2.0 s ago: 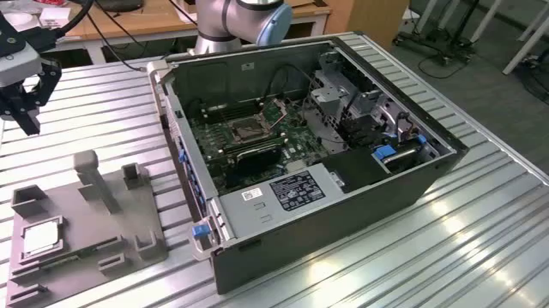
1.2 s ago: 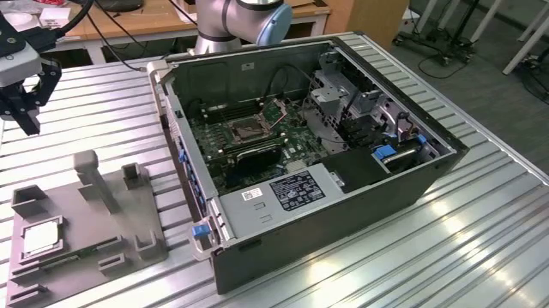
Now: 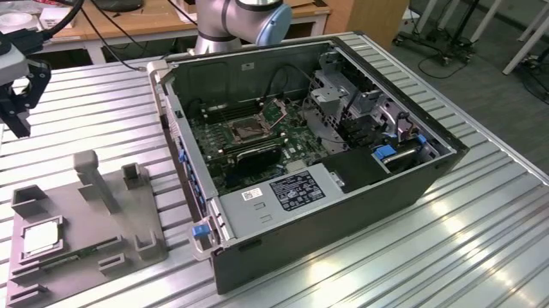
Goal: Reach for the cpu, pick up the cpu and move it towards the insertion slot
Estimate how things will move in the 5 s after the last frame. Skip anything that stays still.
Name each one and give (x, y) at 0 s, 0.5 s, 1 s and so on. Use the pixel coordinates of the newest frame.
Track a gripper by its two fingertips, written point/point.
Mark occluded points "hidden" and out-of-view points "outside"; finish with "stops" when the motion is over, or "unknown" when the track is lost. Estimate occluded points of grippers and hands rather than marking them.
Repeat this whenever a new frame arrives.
gripper: (27, 132)/(27, 133) (16, 135)/(16, 135) (13, 136)/(12, 136) (12, 136)/(12, 136) (10, 137)/(9, 137) (5, 138)/(5, 138) (1, 139)/(0, 139) outside outside outside outside

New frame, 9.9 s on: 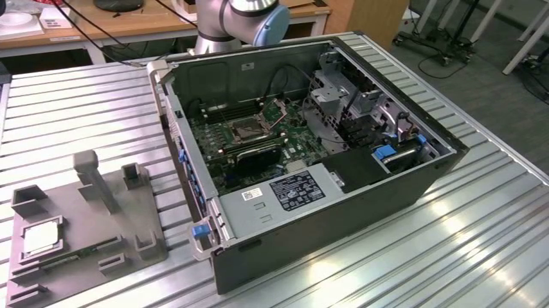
gripper: outside outside outside outside outside outside outside outside outside outside (4, 174)/outside

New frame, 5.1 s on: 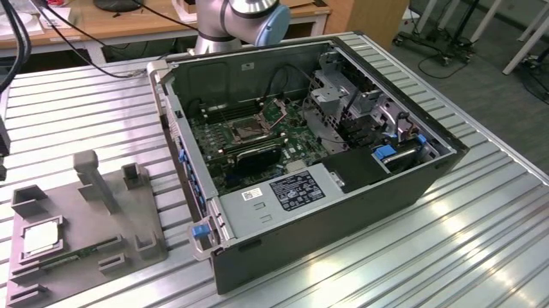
gripper: (5, 175)/outside (8, 182)/outside (12, 187)/outside (19, 190)/outside (27, 192)/outside (32, 196)/outside (36, 200)/outside (39, 204)/outside (42, 209)/outside (46, 213)/outside (51, 217)/(3, 231)

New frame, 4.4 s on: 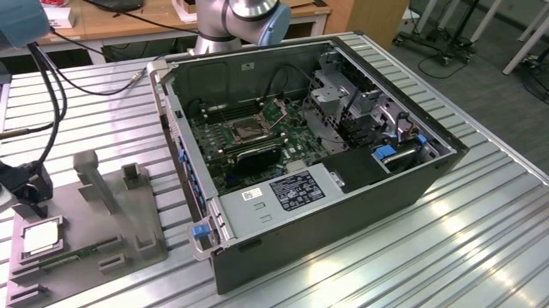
gripper: (45, 213)/outside (50, 217)/(2, 230) (56, 219)/(9, 233) (59, 223)/(13, 237) (62, 226)/(16, 240) (63, 227)/(18, 242) (64, 228)/(19, 243) (65, 229)/(20, 243) stops

